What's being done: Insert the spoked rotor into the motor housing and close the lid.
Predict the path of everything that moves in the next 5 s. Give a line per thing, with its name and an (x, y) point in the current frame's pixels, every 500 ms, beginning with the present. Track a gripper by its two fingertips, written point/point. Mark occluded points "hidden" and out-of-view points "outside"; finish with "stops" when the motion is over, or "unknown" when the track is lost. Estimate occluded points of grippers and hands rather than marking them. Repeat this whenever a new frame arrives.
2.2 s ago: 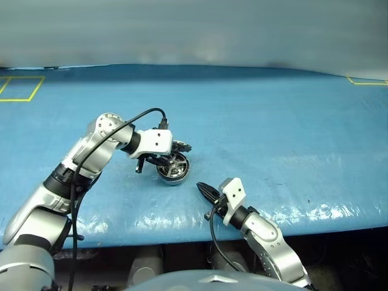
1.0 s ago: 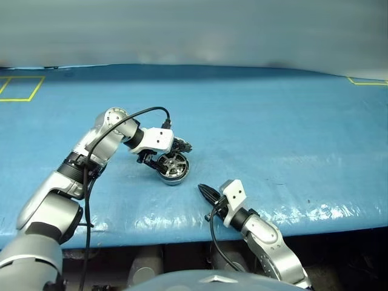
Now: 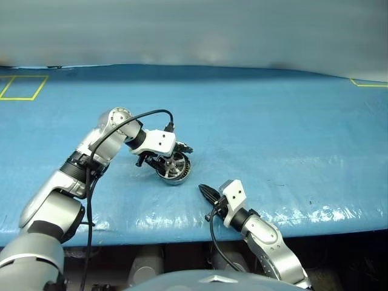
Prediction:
spoked rotor: (171, 165) (172, 163) (174, 161) (172, 161) (172, 161) (175, 160) (175, 159) (171, 160) (166, 160) (159, 163) (152, 167)
left gripper: (165, 170)/(170, 157) (166, 168)/(171, 155) (167, 166)/(172, 154) (166, 166)/(170, 154) (165, 166)/(170, 153) (168, 165)/(173, 152) (169, 165)/(174, 152) (165, 165)/(169, 152) (160, 166)/(164, 152) (154, 171)/(156, 156) (149, 176)/(147, 160)
right gripper: (199, 186)/(201, 184) (199, 187)/(200, 185) (198, 187)/(200, 185) (198, 187)/(200, 186) (199, 187)/(200, 186) (199, 187)/(201, 186) (199, 187)/(201, 186) (198, 188)/(200, 186) (198, 189)/(199, 187) (198, 184)/(199, 182) (191, 170)/(193, 168)

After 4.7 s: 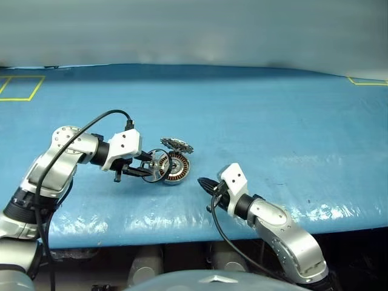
spoked rotor: (156, 165) (149, 168) (146, 177) (144, 180) (144, 179) (145, 179) (145, 179) (145, 180) (145, 182) (145, 182) (145, 179)
left gripper: (152, 174)/(152, 158) (147, 177)/(144, 162) (145, 187)/(140, 173) (144, 189)/(137, 176) (144, 189)/(137, 176) (145, 188)/(138, 176) (145, 188)/(138, 176) (145, 190)/(138, 177) (145, 192)/(138, 179) (145, 192)/(138, 179) (145, 189)/(139, 176)
right gripper: (198, 180)/(199, 178) (187, 163)/(189, 161) (176, 163)/(178, 161) (169, 166)/(171, 164) (169, 167)/(173, 164) (168, 164)/(172, 161) (167, 165)/(171, 162) (166, 167)/(170, 164) stops

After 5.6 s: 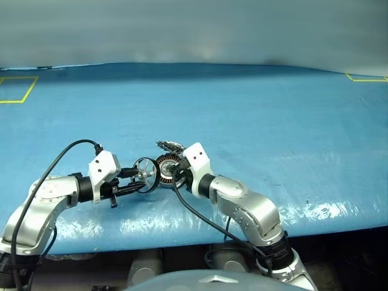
spoked rotor: (145, 175) (145, 176) (150, 165) (160, 164) (167, 163) (168, 162) (167, 164) (168, 165) (170, 167) stops
left gripper: (145, 185)/(139, 172) (145, 186)/(139, 172) (147, 175)/(144, 160) (155, 172)/(157, 157) (161, 169)/(165, 155) (162, 167)/(166, 154) (161, 169)/(166, 155) (161, 171)/(166, 155) (162, 173)/(168, 153) (162, 178)/(170, 153) (164, 180)/(167, 173)
right gripper: (167, 169)/(170, 166) (166, 170)/(170, 167) (175, 169)/(177, 167) (192, 174)/(194, 172) (196, 180)/(198, 179) (196, 182)/(198, 180) (196, 181)/(198, 179) (197, 181)/(198, 179) (197, 181)/(199, 179) (198, 180)/(200, 178) (201, 178)/(203, 176)

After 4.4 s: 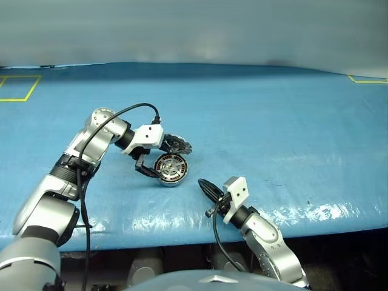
round metal lid: (176, 144) (174, 146) (174, 147) (174, 147) (170, 164) (170, 167) stops
left gripper: (161, 177)/(171, 149) (163, 180)/(167, 169) (171, 184)/(171, 182) (163, 184)/(162, 182) (160, 186)/(158, 184) (159, 186)/(158, 184) (161, 188)/(159, 186) (163, 190)/(161, 188) (163, 190)/(161, 189) (163, 190)/(161, 189) (154, 182)/(152, 180)
right gripper: (198, 181)/(199, 179) (201, 178)/(202, 176) (215, 135)/(217, 133) (186, 135)/(188, 133) (163, 159)/(164, 157) (158, 168)/(159, 166) (156, 175)/(170, 162) (156, 173)/(176, 155) (159, 171)/(175, 156) stops

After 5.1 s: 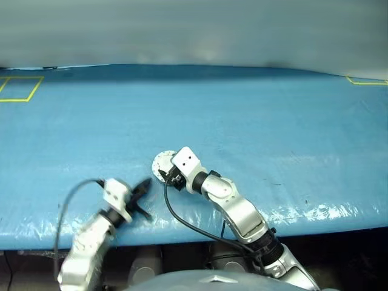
round motor housing: (170, 170) (170, 170) (170, 170) (171, 171) (171, 172) (171, 172) (171, 172) (170, 171) (169, 171) (167, 163) (164, 150)
round metal lid: (169, 167) (168, 168) (167, 168) (169, 168) (170, 168) (171, 169) (171, 169) (170, 168) (169, 167) (167, 159) (164, 146)
left gripper: (152, 179)/(150, 178) (146, 154)/(145, 152) (160, 159)/(159, 156) (161, 159)/(160, 157) (162, 160)/(161, 158) (163, 160)/(162, 158) (163, 160)/(161, 158) (161, 160)/(160, 158) (157, 156)/(153, 153) (155, 150)/(151, 152) (156, 145)/(156, 155)
right gripper: (158, 170)/(174, 155) (157, 171)/(173, 156) (156, 172)/(172, 156) (164, 172)/(180, 162) (174, 173)/(191, 169) (181, 172)/(197, 175) (177, 168)/(186, 178) (176, 169)/(182, 181) (175, 172)/(182, 182) (174, 164)/(180, 176) (171, 152)/(178, 165)

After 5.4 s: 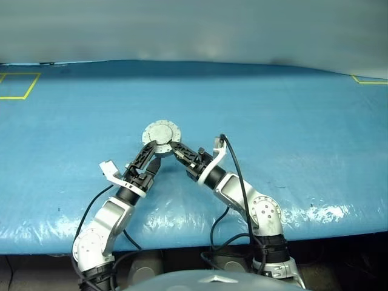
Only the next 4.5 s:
round motor housing: (162, 140) (159, 143) (157, 146) (151, 126) (158, 118) (152, 119) (150, 122) (155, 122) stops
round metal lid: (161, 136) (158, 139) (156, 142) (150, 123) (157, 115) (151, 116) (150, 119) (155, 118) stops
left gripper: (156, 141)/(159, 158) (157, 138)/(160, 157) (159, 135)/(160, 155) (154, 116)/(155, 130) (163, 109)/(162, 123) (156, 108)/(153, 123) (150, 130)/(138, 137) (151, 156)/(127, 147) (156, 159)/(133, 149) (159, 158)/(136, 148)
right gripper: (169, 142)/(176, 156) (167, 145)/(173, 158) (166, 148)/(172, 161) (170, 161)/(187, 157) (177, 166)/(198, 156) (178, 167)/(201, 155) (183, 166)/(205, 154) (193, 165)/(215, 154) (199, 167)/(222, 156) (199, 168)/(222, 156)

